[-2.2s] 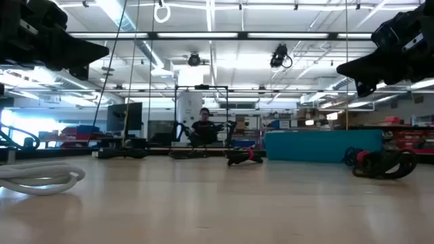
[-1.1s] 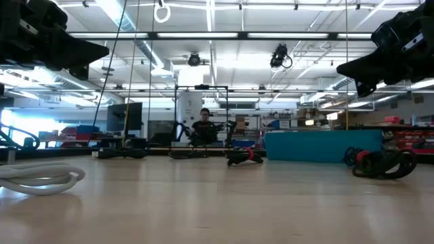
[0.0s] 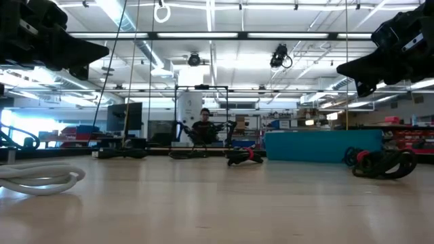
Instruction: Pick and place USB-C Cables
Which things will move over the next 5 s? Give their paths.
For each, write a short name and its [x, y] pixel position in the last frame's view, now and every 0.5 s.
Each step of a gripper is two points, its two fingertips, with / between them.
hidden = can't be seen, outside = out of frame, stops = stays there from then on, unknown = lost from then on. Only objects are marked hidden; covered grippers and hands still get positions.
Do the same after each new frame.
large black cable bundle with red strap: [380, 163] [380, 163] [380, 163] [380, 163] [380, 163] [380, 163] [380, 163] [380, 163] [380, 163] [376, 164] [324, 121]
robot's left gripper: [107, 52]/[107, 52] [107, 52]/[107, 52] [108, 50]/[107, 50] [108, 47]/[108, 47] [108, 34]/[108, 34] [107, 13]/[100, 3] [129, 10]/outside [142, 24]/[133, 15] [145, 13]/[138, 6] stops
robot's right gripper: [337, 70]/[337, 70] [337, 70]/[337, 70] [337, 70]/[337, 70] [337, 69]/[336, 69] [337, 23]/[336, 24] [330, 23]/[328, 27] [304, 62]/[300, 68] [375, 127]/[356, 128] [388, 148]/[363, 145] [388, 173]/[364, 170] [321, 131]/[317, 129]

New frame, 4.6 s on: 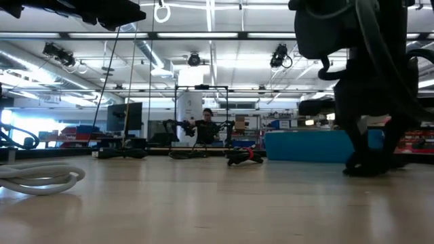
large black cable bundle with red strap: [374, 164] [306, 106] [309, 110] [311, 120] [317, 134] hidden hidden hidden hidden hidden hidden
small black cable bundle with red strap: [243, 157] [243, 157] [243, 157] [243, 157] [243, 157] [243, 157] [243, 157] [243, 157] [241, 157] [250, 140] [293, 109]
robot's left gripper: [145, 15]/[139, 9] [145, 16]/[139, 9] [144, 19]/[139, 10] [145, 18]/[139, 10] [144, 21]/[139, 11] [143, 25]/[138, 13] [143, 27]/[138, 15] [139, 30]/[133, 17] [137, 28]/[130, 14] stops
robot's right gripper: [381, 175]/[365, 172] [300, 109]/[297, 108] [300, 112]/[300, 111] [304, 122]/[305, 122] [320, 135]/[321, 134] [317, 138]/[318, 133] [285, 103]/[281, 103] [258, 128]/[247, 124] [248, 153]/[235, 147] [252, 148]/[248, 146] [284, 100]/[283, 100]

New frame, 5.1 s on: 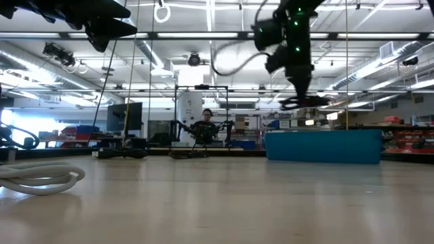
small black cable bundle with red strap: [304, 102] [319, 121] hidden hidden hidden hidden hidden hidden hidden hidden hidden
robot's left gripper: [136, 31]/[130, 16] [133, 36]/[126, 21] [132, 36]/[125, 21] [134, 45]/[131, 33] [128, 62]/[129, 54] [129, 58]/[130, 48] [109, 88]/[116, 85] [115, 116]/[120, 116] [104, 141]/[102, 146] [121, 141]/[119, 148] [117, 152]/[115, 157]
robot's right gripper: [301, 103]/[301, 102] [315, 122]/[317, 121] [301, 123]/[306, 121] [228, 101]/[226, 96] [212, 125]/[214, 117] [206, 127]/[212, 125] [211, 126]/[216, 126] [222, 93]/[223, 97] [257, 30]/[250, 43] [265, 12]/[256, 27] [270, 25]/[261, 39]

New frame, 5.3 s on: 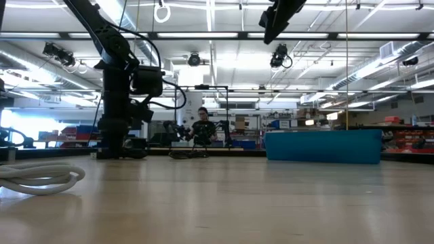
long black cable bundle: [119, 154] [168, 120] [227, 86] [250, 78] [255, 67] [258, 60] [264, 63] [293, 81] [320, 116] hidden hidden
robot's left gripper: [116, 156]/[114, 159] [163, 127]/[163, 128] [232, 74]/[232, 74] [252, 81]/[253, 82] [258, 61]/[257, 60] [259, 59]/[258, 58] [259, 61]/[258, 60] [215, 82]/[215, 86] [185, 105]/[184, 109] [188, 115]/[190, 118] [182, 140]/[187, 142]
robot's right gripper: [275, 28]/[266, 42] [314, 33]/[306, 46] [325, 7]/[323, 20] [320, 31]/[316, 37] [284, 44]/[275, 42] [273, 32]/[265, 32] [270, 35]/[269, 36] [304, 68]/[304, 68] [326, 104]/[325, 104] [337, 111]/[334, 102] [304, 84]/[305, 80]

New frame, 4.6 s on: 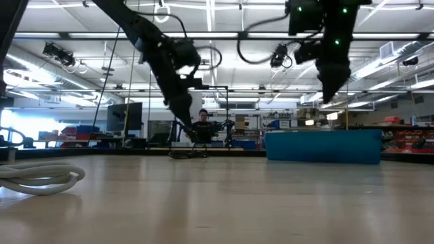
thin black coiled cable: [189, 155] [188, 155] [187, 154] [187, 154] [195, 146] [209, 134] [223, 122] [234, 109] [243, 97] [250, 87] hidden
robot's left gripper: [187, 123]/[190, 126] [180, 144]/[185, 145] [177, 154]/[180, 155] [181, 141]/[181, 141] [178, 146]/[183, 146] [177, 154]/[180, 155] [205, 140]/[205, 140] [232, 98]/[232, 98] [240, 90]/[240, 89] [237, 92]/[238, 91] [202, 87]/[204, 87]
robot's right gripper: [326, 105]/[325, 97] [303, 84]/[304, 80] [304, 84]/[304, 79] [305, 84]/[305, 79] [305, 84]/[306, 80] [305, 84]/[306, 80] [283, 75]/[284, 76] [263, 64]/[265, 67] [257, 74]/[259, 76] [261, 85]/[261, 85] [307, 94]/[307, 93]

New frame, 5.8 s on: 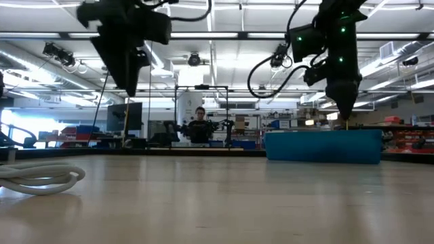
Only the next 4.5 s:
white coiled cable: [35, 178] [35, 178] [34, 176] [46, 166] [119, 152] [173, 122] [215, 83] [241, 60] [257, 71] [290, 91]
robot's left gripper: [131, 94]/[122, 88] [75, 104]/[49, 87] [3, 146]/outside [24, 161]/outside [62, 170]/[49, 173] [201, 106]/[201, 106] [226, 79]/[227, 79] [229, 74]/[230, 74] [222, 83]/[223, 82] [169, 91]/[169, 94]
robot's right gripper: [346, 121]/[348, 112] [307, 94]/[312, 99] [313, 82]/[314, 92] [315, 80]/[315, 91] [300, 71]/[301, 86] [274, 39]/[268, 58] [262, 48]/[252, 56] [251, 61]/[247, 62] [250, 60]/[250, 60] [304, 92]/[304, 91]

